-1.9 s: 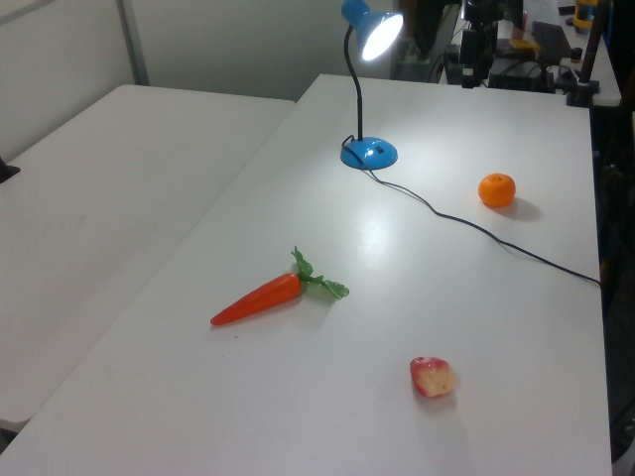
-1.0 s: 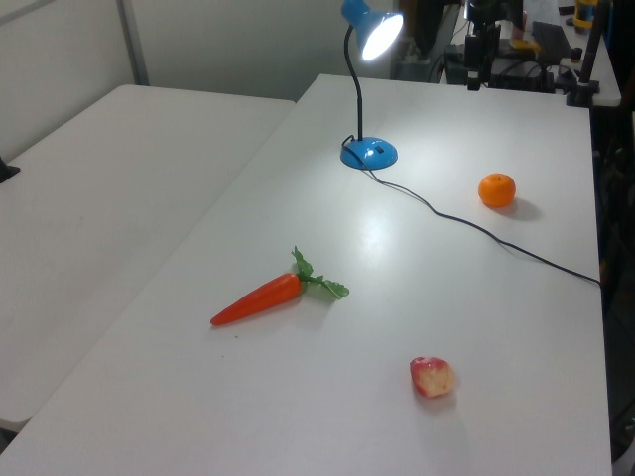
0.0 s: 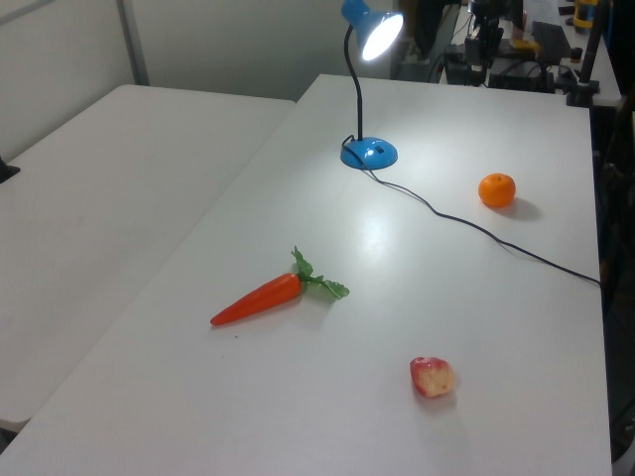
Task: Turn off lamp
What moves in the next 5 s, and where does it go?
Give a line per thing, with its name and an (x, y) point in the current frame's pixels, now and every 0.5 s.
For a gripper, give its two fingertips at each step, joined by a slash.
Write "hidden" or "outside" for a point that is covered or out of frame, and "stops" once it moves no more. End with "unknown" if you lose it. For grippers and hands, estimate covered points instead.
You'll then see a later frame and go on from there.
gripper: (479, 82)/(477, 83) (456, 91)/(455, 91) (430, 104)/(429, 104) (410, 113)/(409, 113) (397, 124)/(395, 124) (382, 139)/(381, 140) (380, 139)/(379, 140) (380, 142)/(379, 142) (381, 145)/(380, 146) stops

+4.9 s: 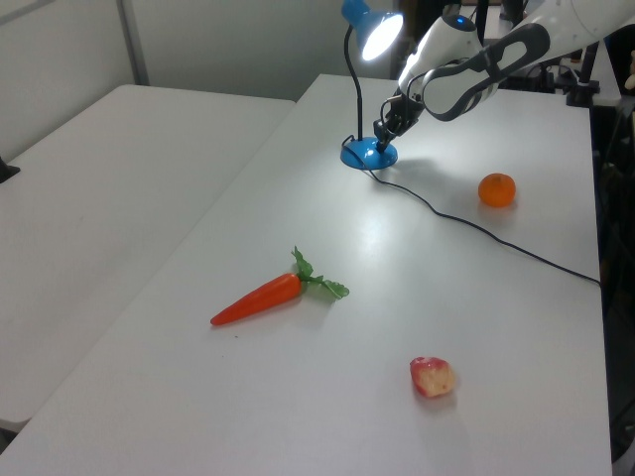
gripper: (381, 148)/(379, 148) (381, 149)/(379, 150) (381, 149)/(379, 150) (382, 150)/(380, 150) (395, 137)/(393, 137) (425, 121)/(422, 123) (457, 100)/(445, 107) (471, 81)/(453, 94) (476, 78)/(460, 91) (484, 81)/(471, 94) (485, 80)/(472, 93)

